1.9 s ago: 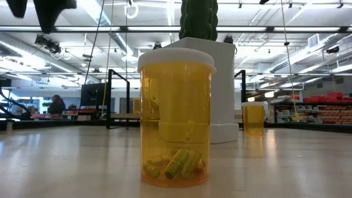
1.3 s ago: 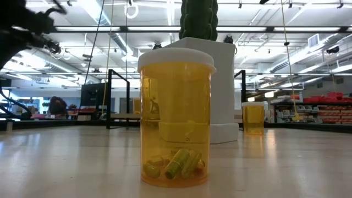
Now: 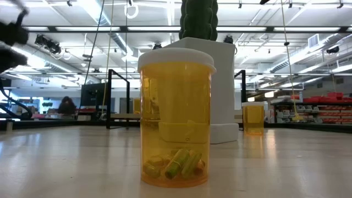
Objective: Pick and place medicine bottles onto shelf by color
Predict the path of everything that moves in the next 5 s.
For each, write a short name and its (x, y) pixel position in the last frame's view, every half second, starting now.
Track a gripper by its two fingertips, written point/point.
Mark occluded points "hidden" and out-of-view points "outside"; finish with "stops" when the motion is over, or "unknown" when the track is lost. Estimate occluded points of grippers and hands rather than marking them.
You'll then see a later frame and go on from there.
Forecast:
amber pill bottle: hidden hidden hidden hidden hidden (71, 62) (129, 65) (140, 80) (134, 93) (127, 100) (126, 102)
robot's left gripper: outside outside outside outside outside (82, 59)/(73, 50) (135, 66)/(134, 63) (137, 79)/(134, 77) (134, 95)/(129, 95) (128, 97)/(123, 97) (128, 99)/(123, 99)

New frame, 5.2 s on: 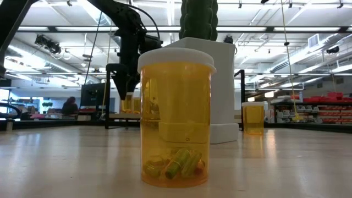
robot's left gripper: (129, 99)/(123, 99) (131, 99)/(125, 99) (131, 99)/(124, 99) (130, 99)/(122, 99) (137, 87)/(130, 88) (137, 73)/(133, 72) (129, 56)/(127, 53) (118, 26)/(119, 18) (108, 8)/outside outside outside
robot's right gripper: outside/(262, 3) outside/(262, 3) outside/(262, 3) outside/(262, 3) outside/(262, 4) outside/(263, 4) outside/(267, 5) outside/(268, 5) outside/(268, 3) outside/(268, 4) outside/(256, 11)

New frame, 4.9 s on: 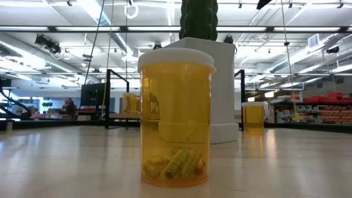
robot's right gripper: outside/(258, 10) (247, 2)/(249, 17) (247, 12)/(243, 24) (264, 45)/(256, 55) (270, 68)/(254, 76) (266, 80)/(252, 85) (258, 76)/(251, 85) (251, 94)/(249, 100) (252, 97)/(248, 102) (250, 102)/(248, 106) (249, 102)/(247, 105)

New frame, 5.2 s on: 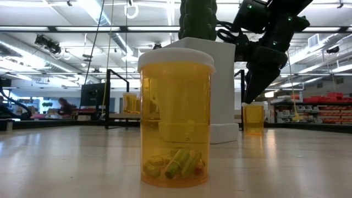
amber pill bottle: (253, 118) (253, 118) (250, 116) (243, 109) hidden hidden hidden hidden hidden hidden hidden
robot's right gripper: (248, 102)/(246, 105) (251, 110)/(249, 113) (253, 112)/(253, 114) (240, 100)/(241, 103) (216, 71)/(219, 75) (215, 71)/(217, 74) (209, 86)/(211, 87) (220, 90)/(219, 91) (217, 90)/(216, 92) (217, 97)/(217, 98) (215, 96)/(216, 98)

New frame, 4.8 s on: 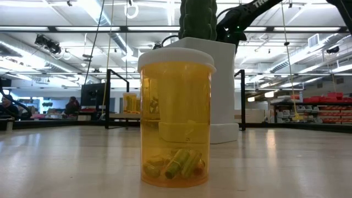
robot's right gripper: (213, 96)/(214, 97) (218, 98)/(218, 99) (217, 92)/(218, 94) (204, 78)/(206, 81) (206, 86)/(208, 88) (217, 89)/(220, 91) stops

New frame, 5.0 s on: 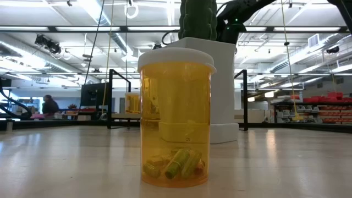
amber pill bottle: hidden hidden hidden hidden hidden (232, 75) (265, 76) (286, 105) (291, 118) (286, 118) (285, 118)
robot's right gripper: (215, 88)/(219, 91) (218, 94)/(221, 96) (216, 98)/(219, 100) (218, 97)/(221, 98) (221, 94)/(222, 95) (234, 70)/(235, 72) (269, 74)/(268, 76) (295, 106)/(294, 107) (290, 109)/(291, 111) (277, 87)/(279, 94) (247, 47)/(251, 55)

